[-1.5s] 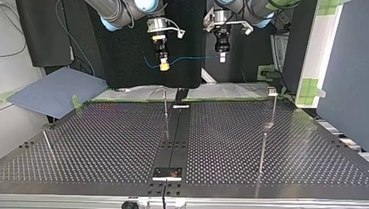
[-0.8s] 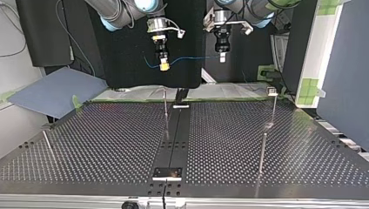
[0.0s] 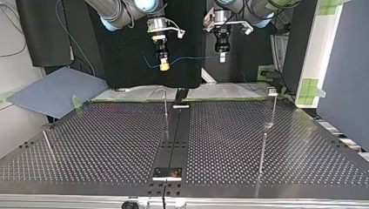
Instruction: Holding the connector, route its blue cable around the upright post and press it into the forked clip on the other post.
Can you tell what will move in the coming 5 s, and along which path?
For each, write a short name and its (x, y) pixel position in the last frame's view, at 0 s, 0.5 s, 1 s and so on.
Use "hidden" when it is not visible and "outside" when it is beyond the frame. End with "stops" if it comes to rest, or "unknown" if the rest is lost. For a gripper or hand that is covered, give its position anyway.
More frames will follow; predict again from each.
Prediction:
yellow connector: (165, 67) (165, 67) (165, 67) (165, 67) (165, 67) (165, 67) (165, 67) (161, 72) (161, 69) (163, 78) (167, 94)
thin blue cable: (211, 57) (211, 57) (211, 57) (211, 57) (211, 57) (211, 57) (211, 56) (210, 57) (211, 57) (213, 69) (216, 81)
robot's left gripper: (222, 60) (222, 60) (222, 60) (222, 60) (222, 60) (222, 60) (222, 58) (222, 58) (222, 58) (223, 69) (229, 82)
robot's right gripper: (165, 66) (165, 66) (165, 66) (165, 66) (165, 66) (165, 66) (165, 66) (161, 70) (161, 68) (163, 75) (168, 93)

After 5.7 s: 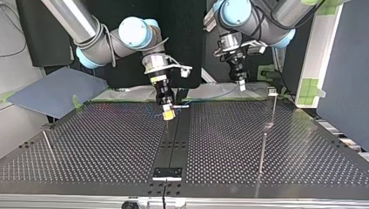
yellow connector: (169, 115) (178, 123) (183, 128) (185, 135) (185, 139) (185, 140) (183, 141) (182, 139) (184, 135) (183, 131) (180, 125)
thin blue cable: (223, 95) (233, 105) (246, 117) (255, 131) (258, 142) (265, 151) (270, 160) (265, 161) (260, 157) (253, 153) (247, 148)
robot's left gripper: (242, 89) (255, 106) (282, 120) (299, 143) (304, 152) (321, 165) (329, 178) (319, 177) (309, 166) (291, 155) (286, 153)
robot's right gripper: (170, 114) (181, 123) (183, 125) (187, 133) (186, 137) (187, 138) (183, 139) (183, 137) (184, 133) (185, 129) (181, 122)

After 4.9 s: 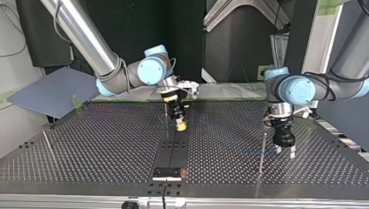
yellow connector: (181, 126) (178, 118) (175, 104) (174, 91) (172, 85) (165, 78) (160, 76) (154, 73) (148, 71) (145, 77) (144, 78)
thin blue cable: (248, 150) (243, 144) (240, 139) (239, 133) (237, 130) (234, 127) (231, 126) (229, 124) (227, 123) stops
robot's left gripper: (287, 154) (276, 149) (275, 148) (275, 148) (275, 148) (276, 148) (275, 148) (275, 148) (276, 147) (276, 146) (278, 144)
robot's right gripper: (182, 124) (179, 116) (176, 101) (174, 89) (172, 83) (166, 76) (156, 71) (153, 68) (148, 69) (145, 75) (145, 76)

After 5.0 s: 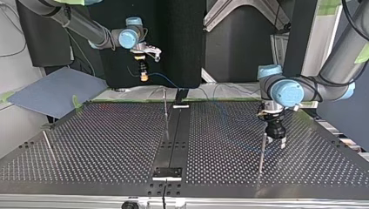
yellow connector: (144, 78) (138, 79) stops
thin blue cable: (225, 122) (224, 121) (228, 116) (232, 111) (232, 107) stops
robot's left gripper: (278, 144) (278, 141) (271, 139) (271, 140) (281, 132) (297, 128) (318, 132) (304, 124) (302, 116) (292, 113) (291, 112)
robot's right gripper: (145, 76) (139, 76) (137, 79) stops

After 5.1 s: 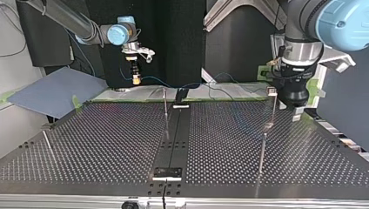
robot's left gripper: (291, 112) (293, 122) (284, 127) (293, 130) (287, 124) (281, 132) (279, 137) (272, 138) (274, 138) (279, 146) (288, 150)

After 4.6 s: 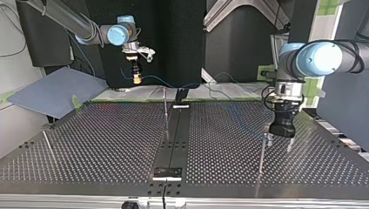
thin blue cable: (232, 104) (232, 106) (228, 114) (223, 120) stops
robot's left gripper: (281, 147) (290, 153) (296, 165) (297, 182) (303, 184) (294, 172) (292, 171) (287, 168) (283, 160) (276, 161) (273, 154)

